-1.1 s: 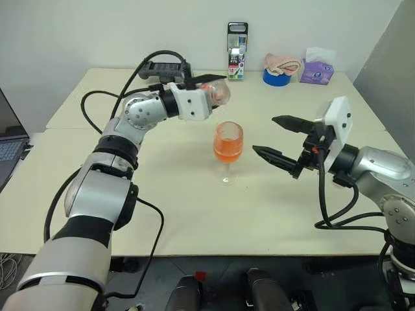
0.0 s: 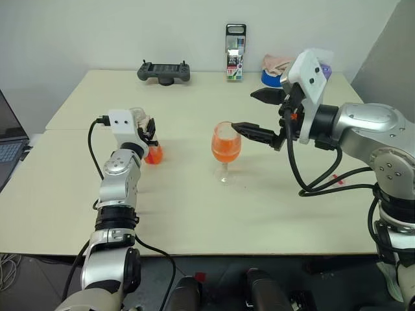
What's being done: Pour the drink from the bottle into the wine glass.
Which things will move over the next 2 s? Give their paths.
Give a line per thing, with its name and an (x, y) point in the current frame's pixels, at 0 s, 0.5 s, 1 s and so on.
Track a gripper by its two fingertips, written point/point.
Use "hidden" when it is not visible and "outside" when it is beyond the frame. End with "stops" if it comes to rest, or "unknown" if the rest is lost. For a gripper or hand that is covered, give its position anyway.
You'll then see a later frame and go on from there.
left gripper: (129, 120)/(152, 119) (125, 123)/(155, 122) (121, 125)/(157, 125) (123, 111)/(157, 116) (134, 89)/(163, 102)
right gripper: (250, 95)/(231, 124) (251, 99)/(233, 129) (255, 103)/(237, 132) (269, 106)/(252, 134) (281, 109)/(263, 136)

